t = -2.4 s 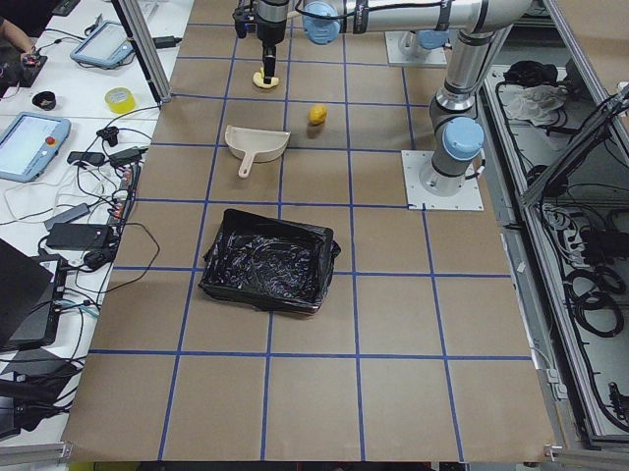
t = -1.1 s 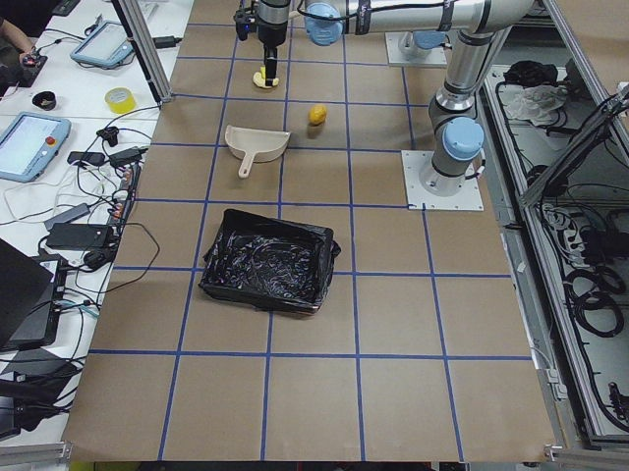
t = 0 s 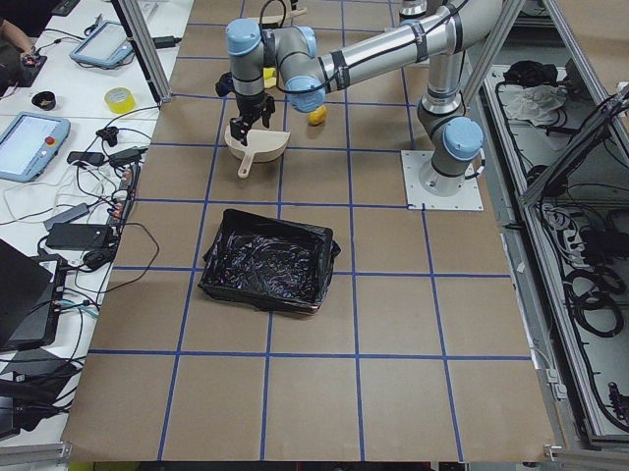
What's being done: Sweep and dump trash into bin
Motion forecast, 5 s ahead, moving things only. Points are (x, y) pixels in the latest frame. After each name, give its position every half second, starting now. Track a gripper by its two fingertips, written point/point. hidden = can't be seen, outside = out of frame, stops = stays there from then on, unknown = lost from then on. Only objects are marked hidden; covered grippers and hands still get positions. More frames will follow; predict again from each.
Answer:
beige dustpan: (255, 146) (255, 146) (255, 146) (255, 146) (256, 146) (257, 146) (258, 145) (258, 145) (260, 144) (265, 143) (289, 146)
hand brush with black bristles: (274, 20) (274, 20) (274, 23) (272, 28) (272, 36) (276, 55) (279, 72) hidden hidden (285, 87) (307, 58)
curved croissant piece: (265, 80) hidden hidden hidden (265, 81) (264, 84) (263, 93) (258, 130) hidden hidden hidden
yellow sponge piece: (267, 73) hidden hidden hidden (267, 73) (265, 77) (263, 87) (260, 124) (262, 137) (268, 143) (293, 145)
robot's left gripper: (246, 145)/(266, 128) (229, 156)/(257, 150) (224, 163)/(252, 163) (235, 172)/(261, 171) (239, 175)/(260, 174) (244, 174)/(256, 174) (243, 174)/(258, 174) (247, 174)/(256, 174) (247, 174)/(256, 174) (252, 173)/(262, 173) (281, 175)/(290, 175)
robot's right gripper: (294, 12)/(288, 2) (297, 21)/(292, 12) (297, 20)/(295, 17) (295, 17)/(294, 14) (297, 37)/(297, 33) (305, 61)/(306, 57) (303, 79)/(303, 75) (298, 111)/(297, 106) (297, 127)/(296, 122) (304, 89)/(304, 84) (335, 64)/(336, 59)

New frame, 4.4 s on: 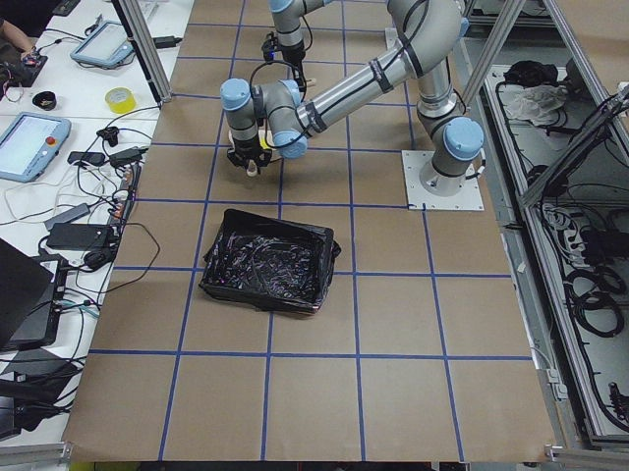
beige dustpan: (262, 142) (286, 146) (297, 148) (304, 150) (303, 151) (300, 155) (296, 160) (292, 164) (290, 169) (288, 173) (286, 174)
hand brush with black bristles: (282, 90) (304, 61) (322, 78) (336, 95) hidden (305, 116) (280, 76) (263, 45) (263, 32) (263, 19) (266, 20)
yellow sponge piece: (264, 142) (290, 145) hidden hidden hidden hidden hidden hidden hidden hidden hidden
orange-yellow potato-shaped lump: hidden hidden hidden hidden (311, 141) (310, 144) (294, 156) (284, 159) (282, 149) (281, 139) (281, 134)
robot's left gripper: (250, 173)/(259, 173) (277, 175)/(286, 175) (297, 178)/(306, 178) (298, 180)/(307, 179) (298, 180)/(307, 179) (298, 185)/(307, 184) (298, 189)/(307, 187) (293, 194)/(303, 191) stops
robot's right gripper: (302, 95)/(301, 90) (331, 64)/(332, 59) (357, 78)/(359, 73) (358, 102)/(359, 97) (341, 127)/(342, 122) (332, 121)/(334, 116) (311, 79)/(312, 74) (286, 42)/(287, 38) (281, 17)/(282, 13) (285, 11)/(286, 7) (287, 12)/(288, 9)

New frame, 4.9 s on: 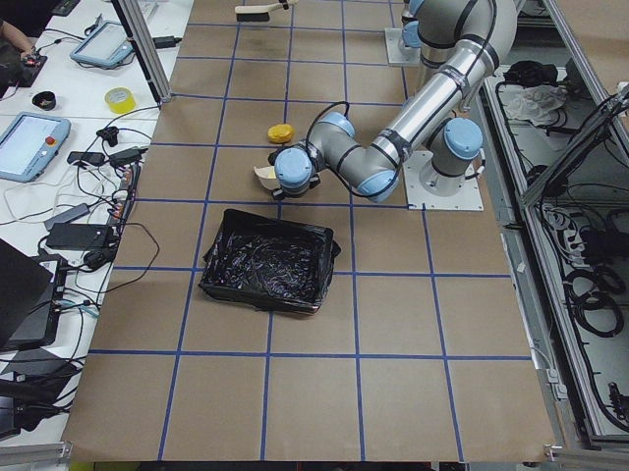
beige dustpan: (286, 177) (285, 168) (284, 159) (283, 154) stops
hand brush with black bristles: (262, 10) (274, 43) (286, 76) hidden hidden hidden hidden (307, 114) hidden hidden hidden
orange-yellow potato-shaped lump: (280, 132) (284, 139) (287, 145) (289, 148) (290, 147) (289, 146) (288, 143) (287, 141) (287, 134) hidden hidden
robot's left gripper: (293, 194)/(302, 190) (288, 187)/(297, 185) (286, 185)/(296, 183) (287, 182)/(294, 180) (291, 181)/(292, 181) stops
robot's right gripper: (287, 11)/(287, 8) (291, 28)/(290, 24) (308, 72)/(307, 67) (326, 106)/(325, 101) (331, 127)/(331, 122) (331, 129)/(331, 125) (327, 120)/(327, 116) (326, 115)/(326, 111) (320, 104)/(320, 100) (322, 107)/(322, 102) (326, 117)/(326, 113)

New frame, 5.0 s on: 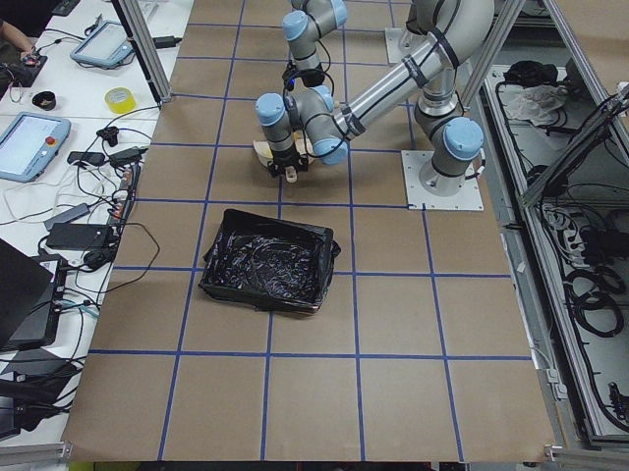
beige dustpan: (285, 152) (285, 153) (286, 154) (286, 155) (283, 157) (281, 153) (274, 149) (266, 155) (267, 183) (269, 212) (276, 234)
hand brush with black bristles: hidden hidden hidden (283, 106) (263, 61) (259, 30) (264, 15) (272, 17) stops
curved croissant piece: (275, 154) (276, 155) (276, 156) (276, 157) (275, 158) (273, 156) (265, 155) (255, 165) (258, 196) (260, 228) (262, 244)
orange-yellow potato-shaped lump: hidden hidden hidden hidden hidden hidden (273, 138) (264, 146) (264, 173) (264, 201) (268, 220)
robot's left gripper: (293, 178)/(294, 178) (293, 178)/(294, 178) (294, 179)/(294, 179) (296, 182)/(296, 182) (295, 184)/(295, 184) (294, 184)/(294, 184) (289, 182)/(289, 182) (279, 183)/(279, 183) (290, 204)/(290, 204) (311, 243)/(311, 243) (324, 271)/(324, 271)
robot's right gripper: (326, 117)/(326, 113) (329, 125)/(329, 121) (328, 124)/(328, 120) (310, 106)/(311, 102) (289, 65)/(290, 60) (279, 31)/(280, 26) (288, 14)/(289, 11) (296, 17)/(296, 13) (297, 18)/(297, 15) (295, 18)/(295, 11) (291, 13)/(292, 1)

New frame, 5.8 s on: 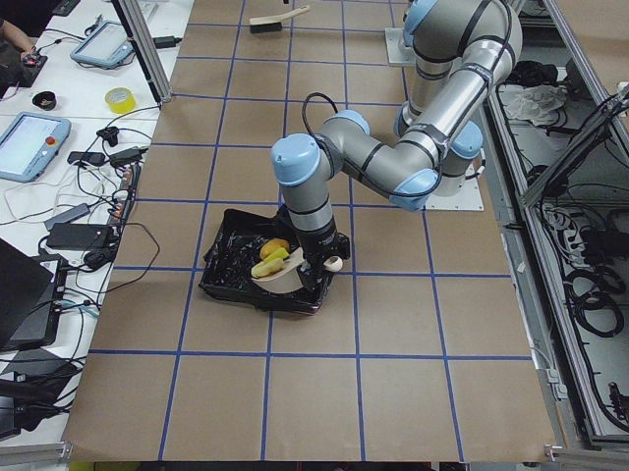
beige dustpan: (289, 270) (277, 256) (268, 227) (262, 187) (256, 148) (252, 133) (249, 138) (247, 142) (248, 144) (249, 148) (249, 151)
curved croissant piece: (266, 267) (256, 268) stops
yellow sponge piece: (278, 256) hidden hidden hidden (298, 246) stops
orange-yellow potato-shaped lump: (275, 249) (270, 241) stops
robot's left gripper: (331, 280)/(331, 280) (318, 270)/(318, 270) (293, 236)/(293, 236) (264, 178)/(264, 178) (254, 154)/(254, 154) (244, 160)/(244, 160) (242, 166)/(242, 166) (242, 168)/(242, 168) (237, 168)/(248, 168) (235, 167)/(260, 164) (246, 148)/(270, 139)
robot's right gripper: (286, 5)/outside (288, 6)/outside (289, 8)/outside (291, 2)/outside outside stops

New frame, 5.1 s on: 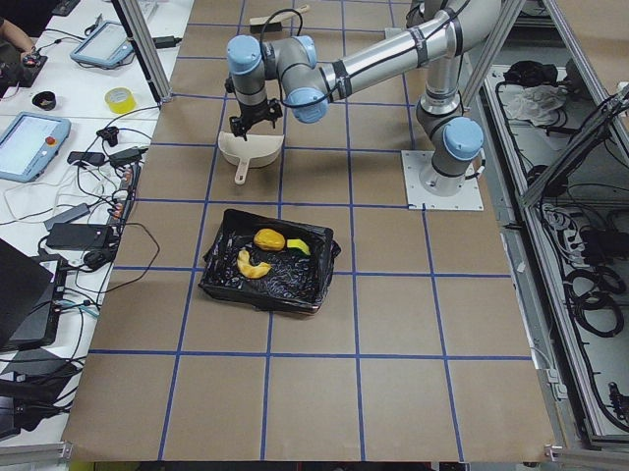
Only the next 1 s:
robot's left gripper: (248, 137)/(272, 126) (266, 92)/(284, 75) (280, 84)/(287, 63)

